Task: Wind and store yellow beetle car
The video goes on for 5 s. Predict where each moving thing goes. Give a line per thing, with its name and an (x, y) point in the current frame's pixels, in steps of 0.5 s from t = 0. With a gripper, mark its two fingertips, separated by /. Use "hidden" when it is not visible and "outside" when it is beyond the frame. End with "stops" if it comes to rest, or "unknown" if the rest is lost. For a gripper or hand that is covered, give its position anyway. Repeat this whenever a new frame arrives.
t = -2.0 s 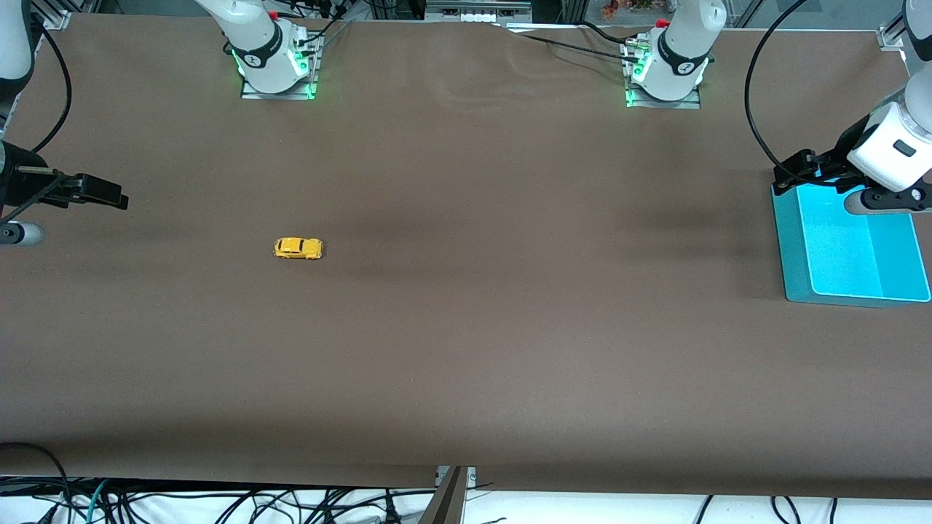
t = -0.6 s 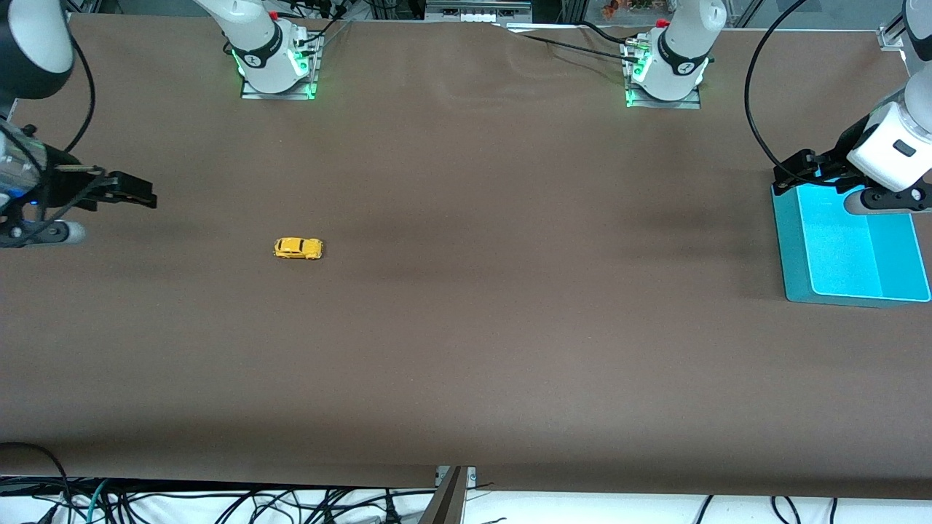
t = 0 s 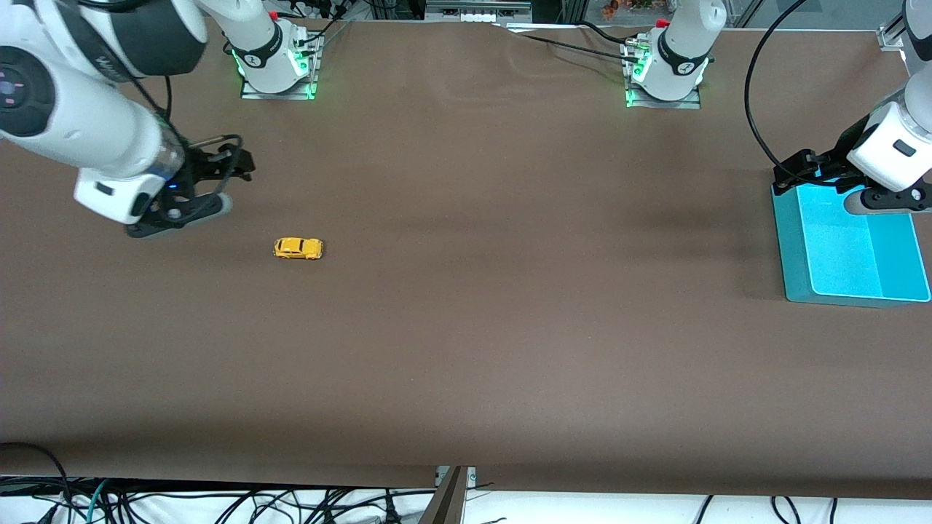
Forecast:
yellow beetle toy car: (299, 249) (299, 249) (299, 249) (299, 249) (299, 249) (299, 249) (299, 249) (285, 250) (247, 252) (226, 253) (263, 253)
robot's right gripper: (194, 193)/(246, 175) (230, 228)/(259, 187) (268, 259)/(279, 218) (284, 256)/(290, 220) (289, 257)/(294, 223) (291, 261)/(295, 230) (295, 255)/(296, 240) (292, 255)/(294, 240) (234, 260)/(236, 245) (215, 260)/(217, 245) (218, 270)/(222, 238)

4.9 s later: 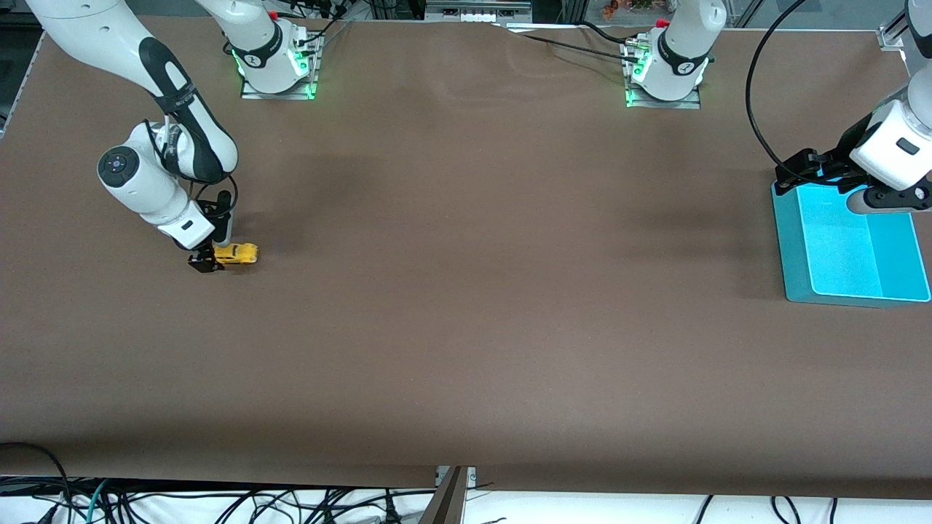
yellow beetle toy car: (234, 253) (378, 253) (573, 249) (669, 243) (743, 239) stops
robot's left gripper: (776, 190)/(832, 188) (776, 190)/(832, 188) (776, 190)/(832, 188) (776, 190)/(832, 188) (781, 191)/(836, 188) (785, 195)/(840, 191) (765, 205)/(818, 206) (756, 209)/(806, 220) (743, 218)/(779, 242) (749, 220)/(768, 254) (742, 221)/(755, 256)
robot's right gripper: (219, 268)/(222, 239) (217, 273)/(221, 240) (213, 282)/(217, 247) (196, 291)/(205, 252) (182, 287)/(208, 247) (167, 251)/(212, 226) (145, 208)/(197, 195) (103, 205)/(163, 194) (49, 198)/(112, 193) (47, 188)/(110, 185) (59, 186)/(119, 183)

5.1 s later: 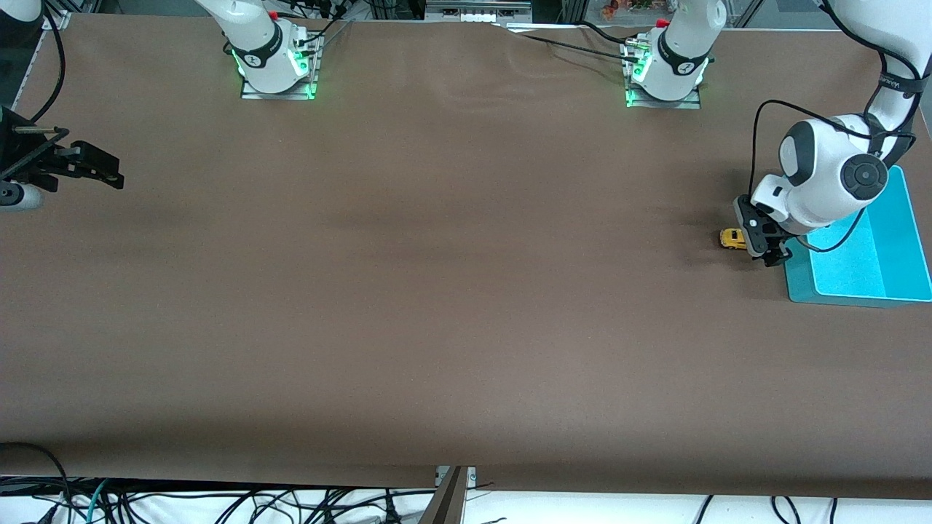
yellow beetle toy car: (743, 239) (743, 239) (743, 239) (744, 241) (765, 235) (803, 216) (819, 214) (834, 213) (831, 216) (830, 217) hidden
robot's left gripper: (743, 222)/(755, 257) (737, 217)/(749, 250) (737, 224)/(744, 245) (739, 233)/(745, 250) (761, 227)/(765, 247) (826, 197)/(829, 217) (847, 204)/(848, 223) (831, 205)/(833, 222) (834, 200)/(839, 232) (857, 200)/(863, 240) (830, 199)/(844, 243)

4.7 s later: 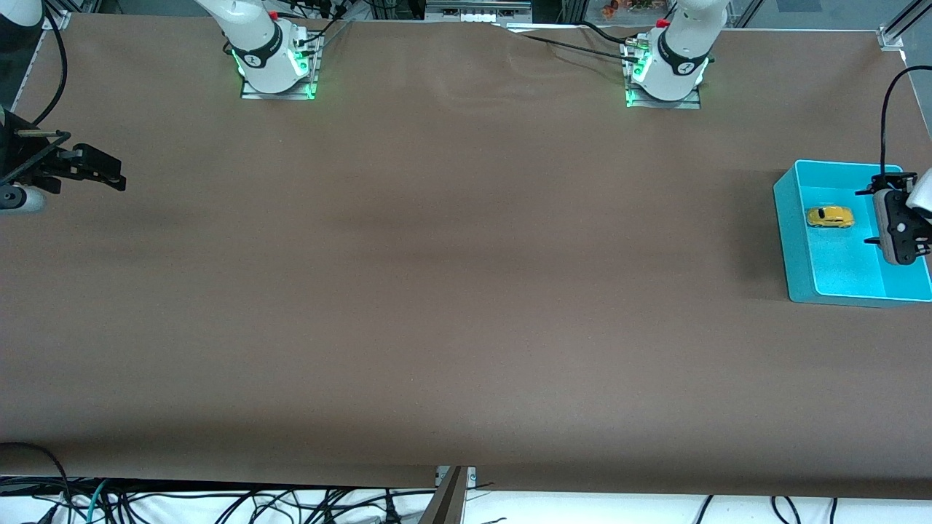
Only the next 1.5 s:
robot's left gripper: (857, 196)/(865, 238) (785, 207)/(804, 250) (749, 202)/(788, 236) (741, 197)/(798, 210)

